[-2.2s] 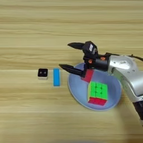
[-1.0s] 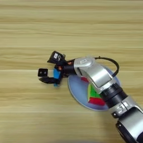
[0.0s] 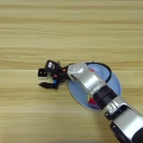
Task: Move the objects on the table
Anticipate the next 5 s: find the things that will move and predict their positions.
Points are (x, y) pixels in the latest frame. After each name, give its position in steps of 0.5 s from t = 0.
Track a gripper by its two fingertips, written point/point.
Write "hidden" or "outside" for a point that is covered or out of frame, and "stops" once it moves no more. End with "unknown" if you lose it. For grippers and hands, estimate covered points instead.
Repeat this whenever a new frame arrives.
black and white charger cube: (43, 74) (42, 74) (41, 71) (44, 62) (54, 52) (70, 48) (85, 47) (95, 54) (104, 62) (108, 73) (107, 78)
black robot gripper: (45, 68)/(38, 84) (43, 69)/(38, 81) (42, 66)/(38, 76) (46, 58)/(41, 67) (55, 47)/(51, 57) (70, 43)/(66, 53) (85, 43)/(80, 52) (96, 50)/(91, 59) (104, 57)/(99, 67) (108, 68)/(104, 78) (107, 73)/(103, 83)

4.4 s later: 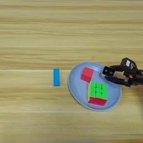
black and white charger cube: (108, 72) (107, 77) (106, 83) (106, 83) (106, 83) (106, 83) (106, 83) (106, 83) (106, 83) hidden hidden
Rubik's cube: (98, 93) (98, 93) (98, 93) (96, 94) (95, 94) stops
black robot gripper: (108, 67)/(104, 77) (107, 72)/(103, 82) (106, 77)/(103, 88) (105, 76)/(101, 90) (106, 66)/(100, 86) (104, 50)/(96, 69) (88, 41)/(80, 61) (70, 46)/(63, 66) (58, 53)/(50, 71) (57, 59)/(49, 77) (55, 66)/(47, 83)

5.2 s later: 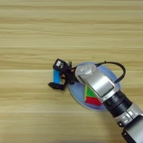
blue rectangular block: (57, 77) (56, 77) (55, 76) (54, 70) (62, 59) (80, 52) (95, 54) (99, 61) (100, 67) (100, 72) (99, 74)
black robot gripper: (55, 68)/(48, 84) (55, 68)/(48, 84) (54, 68)/(47, 83) (53, 62)/(46, 78) (62, 51)/(53, 66) (80, 44)/(71, 59) (95, 46)/(86, 60) (99, 53)/(90, 67) (100, 60)/(92, 73) (100, 64)/(92, 78) (99, 65)/(91, 79)

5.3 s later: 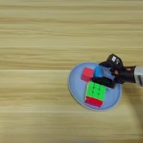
blue rectangular block: (98, 74) (95, 76) stops
Rubik's cube: (95, 94) (95, 94) (95, 94) (95, 94) (95, 94) (95, 94) (94, 90) (91, 86) (86, 80) (68, 76) (52, 80)
black robot gripper: (99, 64)/(91, 79) (101, 44)/(91, 59) (101, 40)/(96, 62) (99, 53)/(98, 80) (94, 70)/(96, 98) (93, 77)/(95, 104) (92, 76)/(93, 100) (91, 73)/(91, 94) (87, 70)/(85, 88) (69, 64)/(67, 82) (53, 69)/(50, 86)

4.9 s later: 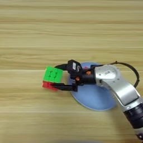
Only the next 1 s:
Rubik's cube: (53, 78) (51, 85) (50, 87)
black robot gripper: (54, 67)/(50, 85) (51, 74)/(48, 90) (48, 69)/(44, 91)

